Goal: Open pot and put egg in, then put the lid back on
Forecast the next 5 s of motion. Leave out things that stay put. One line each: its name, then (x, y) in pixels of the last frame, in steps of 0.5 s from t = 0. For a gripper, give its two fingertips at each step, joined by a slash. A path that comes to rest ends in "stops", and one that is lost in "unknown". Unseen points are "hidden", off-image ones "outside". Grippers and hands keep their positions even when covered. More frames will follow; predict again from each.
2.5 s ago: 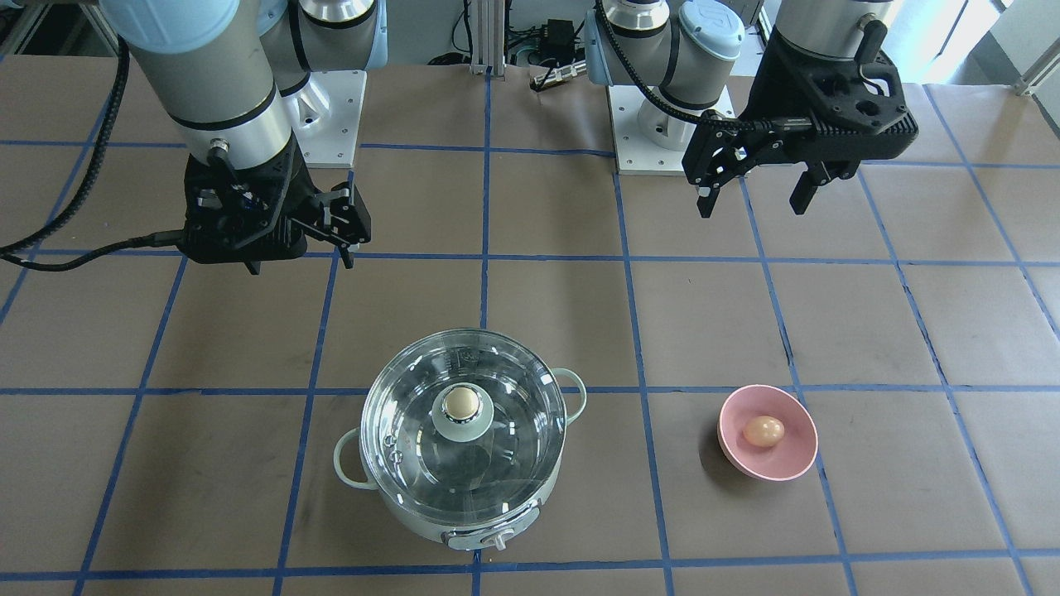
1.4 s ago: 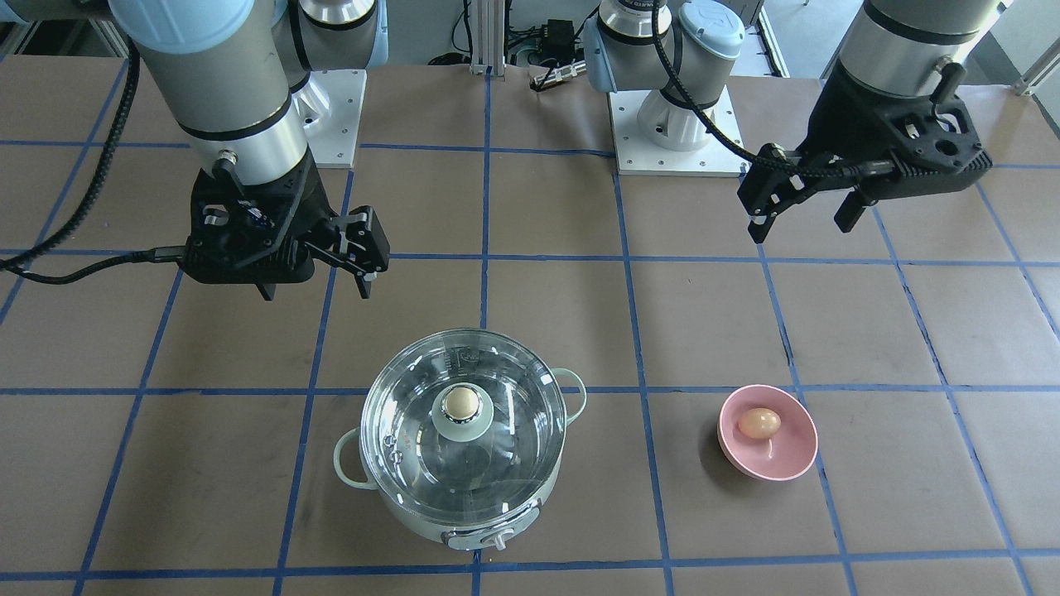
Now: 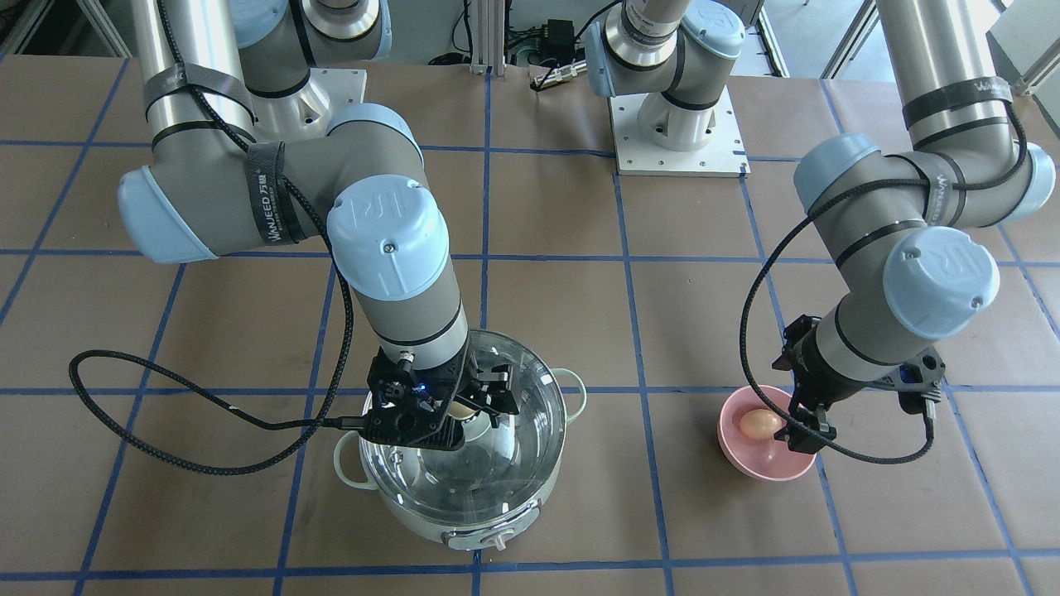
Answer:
glass pot lid: (462, 424) (467, 423) (440, 404) (382, 367) (322, 360) (260, 363) (213, 366) stops
brown egg: (759, 422) (759, 422) (759, 422) (759, 422) (758, 422) (757, 421) (757, 421) (759, 424) (760, 428) (772, 424) (788, 419)
robot's left gripper: (779, 369)/(782, 434) (786, 393)/(795, 455) (768, 398)/(776, 452) (758, 402)/(766, 455) (752, 405)/(760, 458) (751, 408)/(758, 457) (747, 404)/(753, 453) (748, 411)/(752, 448) (750, 419)/(754, 450) (761, 422)/(765, 452) (774, 413)/(779, 445)
robot's right gripper: (492, 426)/(417, 418) (488, 417)/(439, 413) (490, 399)/(449, 397) (432, 349)/(388, 348) (325, 330)/(279, 332) (255, 342)/(207, 347) (224, 340)/(177, 348) stops

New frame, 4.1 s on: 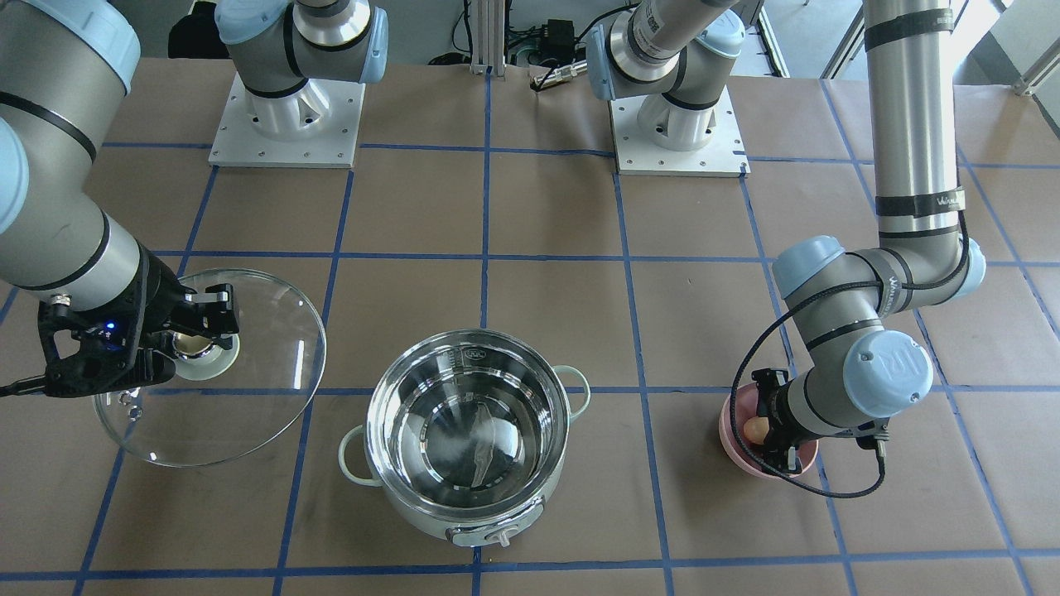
brown egg: (760, 429) (776, 423) (792, 417) (697, 411) (601, 404) (525, 402) (504, 412) (484, 422) (483, 425) (469, 429) (444, 434)
robot's left gripper: (751, 420)/(755, 450) (763, 420)/(767, 450) (778, 411)/(784, 444) (702, 396)/(705, 430) (602, 381)/(600, 415) (505, 387)/(501, 420) (478, 409)/(476, 441) (472, 415)/(471, 447) (472, 418)/(471, 450) (471, 421)/(470, 454) (470, 411)/(469, 466)

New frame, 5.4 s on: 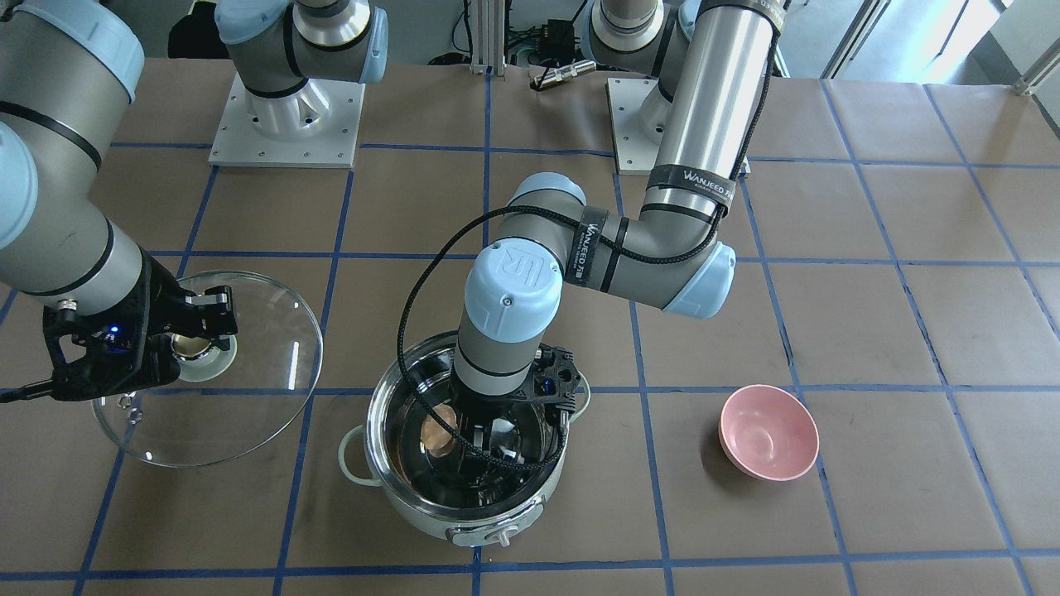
glass pot lid: (209, 369) (221, 369) (275, 370) (330, 371) (378, 388) (426, 405) (474, 422) (471, 419) stops
brown egg: (439, 430) (426, 417) (423, 416) (419, 416) hidden hidden hidden hidden hidden hidden hidden
robot's left gripper: (470, 410)/(467, 465) (498, 402)/(487, 452) (644, 384)/(626, 436) (806, 332)/(756, 373) (833, 226)/(749, 237) (834, 208)/(744, 206) (843, 235)/(750, 230) (833, 239)/(743, 235) (829, 240)/(740, 237) stops
robot's right gripper: (222, 343)/(176, 352) (219, 344)/(173, 352) (226, 343)/(178, 349) (336, 343)/(289, 344) (434, 371)/(389, 368) (482, 399)/(439, 395) (489, 411)/(448, 406) stops

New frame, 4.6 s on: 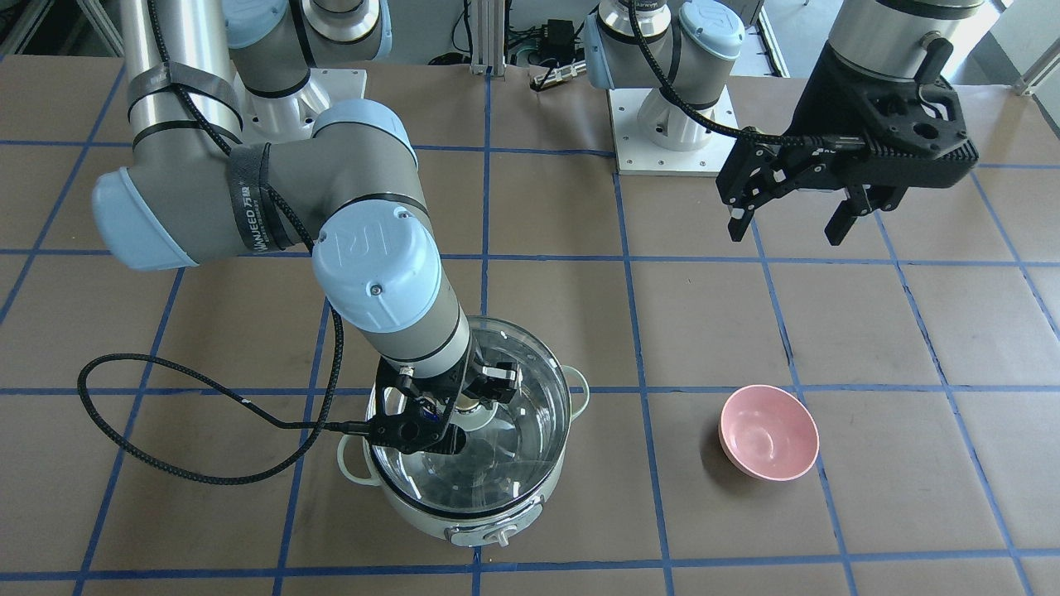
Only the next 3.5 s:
robot's right gripper: (487, 407)/(447, 402) (486, 409)/(446, 404) (484, 409)/(445, 404) (484, 412)/(443, 408) (487, 409)/(422, 403) (463, 366)/(385, 359) (335, 310)/(250, 301) (284, 287)/(196, 280)

